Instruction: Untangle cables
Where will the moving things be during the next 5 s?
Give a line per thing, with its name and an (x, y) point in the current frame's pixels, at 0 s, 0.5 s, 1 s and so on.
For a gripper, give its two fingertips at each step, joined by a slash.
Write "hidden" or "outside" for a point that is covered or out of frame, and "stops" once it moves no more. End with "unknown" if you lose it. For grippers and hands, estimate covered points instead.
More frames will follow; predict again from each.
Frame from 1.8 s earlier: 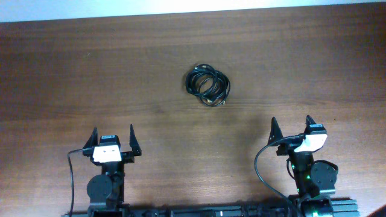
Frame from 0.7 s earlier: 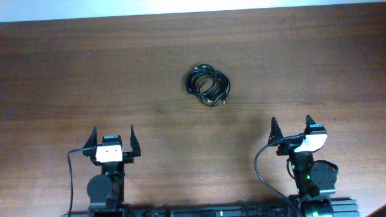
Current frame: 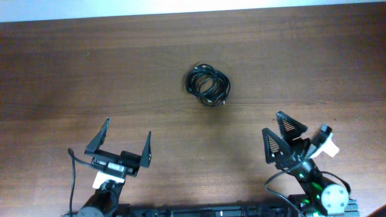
black cable: (208, 85) (208, 85) (208, 85) (208, 85) (216, 82) (224, 79) (232, 75) (256, 101) (268, 115) (268, 117) (268, 118)
thin black cable: (209, 86) (209, 86) (209, 86) (209, 86) (211, 86) (214, 86) (217, 86) stops
robot's left gripper: (109, 117)/(148, 129) (114, 68)/(152, 92) (151, 76)/(178, 79) (137, 85)/(163, 79) (137, 86)/(164, 80) (148, 86)/(172, 79) stops
robot's right gripper: (265, 127)/(278, 113) (272, 106)/(303, 99) (218, 97)/(244, 96) (203, 80)/(218, 84) (200, 82)/(200, 82) (207, 23)/(207, 23) outside (295, 47)/(295, 47) (314, 80)/(337, 86) (239, 86)/(260, 78) (242, 101)/(248, 98)

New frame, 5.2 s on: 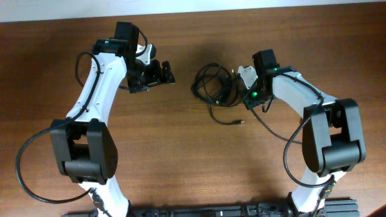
black cable: (268, 119) (245, 95) (222, 71) (211, 70) (210, 65) (213, 65) (169, 45) (114, 29) (63, 55) (66, 62) (69, 62)
robot's left gripper: (149, 88)/(174, 80) (149, 88)/(174, 80) (185, 66)/(196, 78) (195, 60)/(204, 78) (203, 69)/(208, 78) (204, 73)/(204, 73) (170, 16)/(170, 16) outside (27, 33)/(51, 16) (64, 14)/(85, 7) (50, 79)/(69, 59)
robot's right gripper: (246, 100)/(246, 100) (254, 36)/(254, 36) (252, 14)/(252, 14) (230, 26)/(230, 26) (228, 17)/(228, 17) (234, 9)/(234, 10) (245, 34)/(265, 46) (245, 48)/(266, 57) (245, 52)/(266, 61) (226, 63)/(248, 67) (227, 65)/(249, 69)

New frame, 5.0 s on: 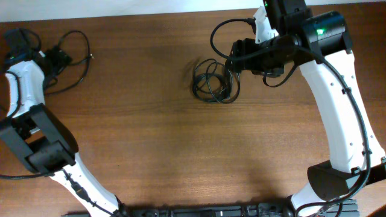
black cable: (69, 62) (69, 62) (71, 57) (69, 53) (62, 54) (53, 59) (56, 58) (57, 57) (67, 48) stops
robot's left gripper: (50, 79)/(69, 59) (54, 96)/(64, 84) (53, 76)/(53, 76) (51, 58)/(68, 42) (93, 53)/(115, 50) (82, 50)/(82, 50) (43, 71)/(64, 54) (42, 92)/(49, 82) (49, 59)/(50, 57) (60, 56)/(73, 38) (163, 33)/(186, 37)
robot's right gripper: (227, 65)/(249, 69) (227, 65)/(250, 69) (228, 69)/(251, 73) (228, 69)/(251, 73) (229, 70)/(251, 74) (229, 72)/(252, 76) (228, 74)/(251, 77) (228, 74)/(251, 77) (229, 78)/(252, 82) (236, 65)/(271, 69) (328, 59)/(360, 79)

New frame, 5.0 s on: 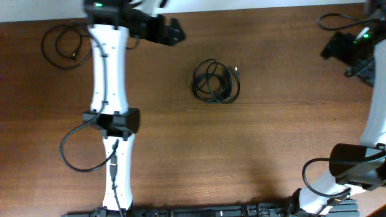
black cable: (213, 83) (213, 83) (213, 83) (213, 75) (192, 32) (182, 60) (121, 18) (109, 44) (97, 70) (84, 96) (62, 100)
thin black cable: (218, 83) (218, 83) (218, 83) (235, 95) (216, 65) (193, 84) (191, 74) stops
robot's left gripper: (163, 33)/(186, 37) (211, 71)/(223, 77) (213, 79)/(218, 82) (227, 43)/(227, 43) outside outside outside outside (106, 21)/(106, 21) outside (12, 71)/(12, 71)

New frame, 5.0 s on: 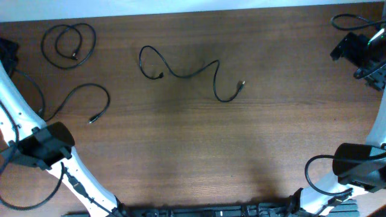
black cable: (62, 100) (69, 104) (66, 105) (63, 107) (62, 107) (60, 107) (59, 107) (54, 110) (37, 108) (38, 113) (39, 118)
robot's left gripper: (12, 71)/(12, 71) (49, 103)/(53, 96) (55, 115)/(66, 103) (25, 88)/(26, 87) (36, 92)/(57, 73) (98, 86)/(116, 77) (100, 97)/(112, 91) (101, 96)/(103, 95) (65, 84)/(65, 84) (53, 102)/(63, 97) (53, 113)/(53, 113)

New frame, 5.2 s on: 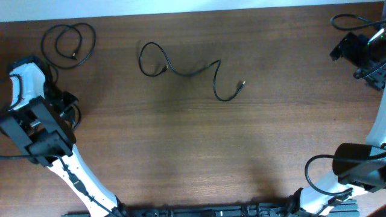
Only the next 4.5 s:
thin black cable: (191, 72) (191, 72) (191, 72) (185, 66) (175, 55) (134, 67) (136, 79) (141, 74) (127, 76) (127, 81)
robot's left gripper: (74, 123)/(74, 123) (64, 77)/(66, 75) (180, 45)/(207, 40) (208, 65)/(208, 65) (171, 15)/(171, 15) (130, 49)/(130, 49) (146, 62)/(146, 62) (150, 51)/(150, 51) (128, 55)/(129, 55) (97, 61)/(107, 53)

